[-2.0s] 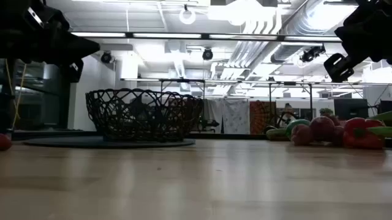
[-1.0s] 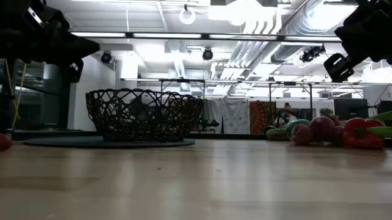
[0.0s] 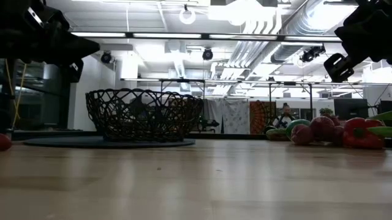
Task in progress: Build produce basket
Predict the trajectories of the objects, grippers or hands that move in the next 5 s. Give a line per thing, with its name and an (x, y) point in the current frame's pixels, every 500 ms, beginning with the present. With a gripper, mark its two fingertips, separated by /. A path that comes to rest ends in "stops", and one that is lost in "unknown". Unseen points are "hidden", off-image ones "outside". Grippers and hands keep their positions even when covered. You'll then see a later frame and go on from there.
bunch of purple grapes: (317, 129) (317, 129) (317, 129) (317, 129) (317, 129) (317, 129) (317, 129) (317, 128) (310, 112) (284, 61) (222, 32)
robot's right gripper: (335, 34)/(335, 34) (335, 34)/(335, 34) (318, 1)/(318, 1) (281, 30)/(288, 38) (312, 98)/(331, 95) (317, 116)/(336, 112) (321, 128)/(339, 123) (325, 129)/(339, 124) (316, 100)/(327, 97) (295, 50)/(305, 51) (225, 30)/(232, 36)

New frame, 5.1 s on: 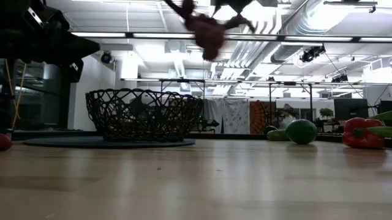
bunch of purple grapes: (205, 29) (167, 51) (165, 96) (160, 103) (157, 113) stops
robot's left gripper: (101, 48)/(101, 48) (101, 48)/(101, 48) (101, 49)/(101, 48) (102, 49)/(102, 48) (102, 49)/(101, 48) (102, 49)/(102, 48) (103, 33)/(103, 32) (113, 3)/outside (139, 24)/(144, 13) (139, 85)/(148, 83) (153, 119)/(153, 119)
robot's right gripper: (203, 27)/(211, 34) (171, 50)/(179, 55) (177, 90)/(185, 91) (174, 94)/(184, 95) (172, 92)/(185, 93) (203, 70)/(212, 70) (231, 35)/(242, 50) outside/(243, 16) (286, 7)/(286, 9) (294, 14)/(294, 14) (290, 14)/(290, 14)

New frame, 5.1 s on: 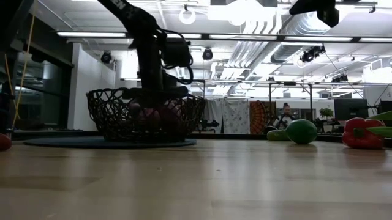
bunch of purple grapes: (156, 116) (163, 118) stops
black wire basket: (146, 115) (154, 115) (157, 116) stops
round dark blue mat: (110, 142) (120, 142) (126, 142) stops
robot's left gripper: (158, 121)/(158, 121) (169, 122)/(169, 122) (158, 118)/(158, 118) (155, 42)/(155, 42) outside outside outside outside (98, 16)/outside (10, 96)/outside outside
robot's right gripper: (290, 14)/(290, 14) (281, 17)/(281, 17) (277, 16)/(277, 16) (277, 15)/(277, 15) (270, 3)/(270, 4) outside/(268, 3) (272, 3)/(273, 13) (285, 6)/(285, 7) stops

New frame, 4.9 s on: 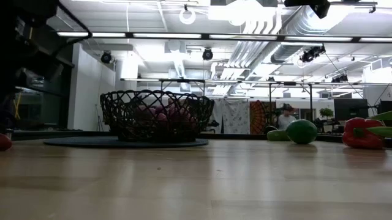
reddish-orange carrot: (3, 142) (3, 142) (3, 142) (2, 142) (2, 142) (2, 142) (2, 142) (6, 137) (29, 51) (131, 47) (150, 69)
robot's left gripper: outside outside outside (17, 120)/(6, 120) (38, 83)/(33, 80) outside outside (0, 149)/outside (66, 56)/(61, 50) (163, 27)/(163, 26) (160, 100)/(163, 100)

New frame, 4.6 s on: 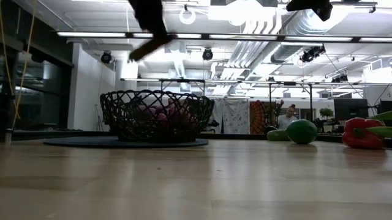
reddish-orange carrot: (152, 46) (150, 75) (148, 103) (147, 115) stops
red fruit with green leaves: (386, 126) (386, 126) (386, 126) (386, 126) (386, 126) (386, 126) (386, 126) (386, 126) (386, 128) (388, 131) (334, 93)
robot's left gripper: (166, 47)/(166, 46) (158, 105)/(162, 105) (150, 107)/(155, 108) (152, 101)/(162, 101) (168, 19)/(174, 8) outside outside outside outside outside outside
robot's right gripper: (287, 10)/(287, 10) (287, 10)/(287, 10) (287, 10)/(287, 10) (287, 10)/(287, 10) (281, 1)/(281, 1) outside (329, 1)/(333, 27) outside outside outside outside

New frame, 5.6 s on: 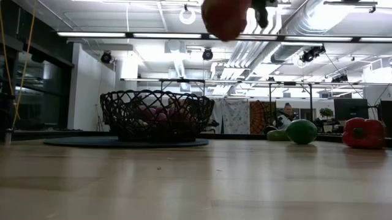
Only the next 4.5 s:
round dark blue mat: (126, 142) (126, 142) (126, 142) (126, 142) (129, 142) (134, 142) stops
red fruit with green leaves: (225, 15) (206, 26) (180, 55) (163, 90) (163, 105) (162, 110) stops
robot's right gripper: (223, 0)/(223, 0) (220, 2)/(220, 2) (177, 44)/(177, 44) (165, 83)/(165, 83) (168, 93)/(170, 94) (166, 90)/(176, 92) (202, 73)/(208, 74) (244, 6)/(247, 27) outside/(251, 9) (313, 69)/(331, 76)

